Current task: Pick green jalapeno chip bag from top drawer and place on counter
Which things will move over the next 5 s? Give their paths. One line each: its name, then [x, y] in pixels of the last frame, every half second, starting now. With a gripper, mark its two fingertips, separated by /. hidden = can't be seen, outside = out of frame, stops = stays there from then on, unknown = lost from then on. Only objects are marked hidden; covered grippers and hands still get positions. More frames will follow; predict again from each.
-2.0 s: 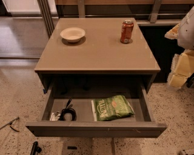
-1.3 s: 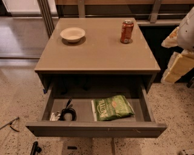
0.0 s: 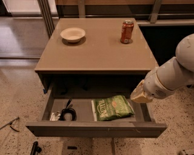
robot gripper: [132, 96]/[132, 99] [130, 96]/[130, 100] [124, 96]/[125, 100] [121, 95]/[121, 104] [117, 94]/[118, 109] [115, 93]/[115, 114] [114, 92]/[112, 117] [112, 94]/[111, 119] [112, 95]/[110, 119] [111, 97]/[110, 117] [110, 101]/[109, 112]

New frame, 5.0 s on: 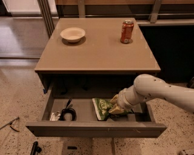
green jalapeno chip bag: [112, 108] [113, 107] [112, 101] [111, 92] [109, 83] [109, 79] [109, 74] [108, 65] [107, 61] [104, 57] [102, 54]
robot gripper: [110, 101]/[109, 112] [110, 101]/[109, 110] [109, 94]/[108, 102] [108, 84]/[107, 92] [106, 74]/[105, 81] [106, 69]/[104, 77] [105, 64]/[103, 72] [105, 55]/[103, 63] [104, 52]/[103, 60] [102, 48]/[100, 55] [100, 45]/[98, 52]

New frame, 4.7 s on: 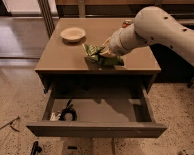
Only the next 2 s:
green jalapeno chip bag: [103, 55] [101, 53] [100, 53] stops
robot gripper: [101, 46]/[99, 54] [100, 44]/[97, 51] [99, 43]/[96, 51] [99, 43]/[95, 54] [99, 42]/[94, 56]

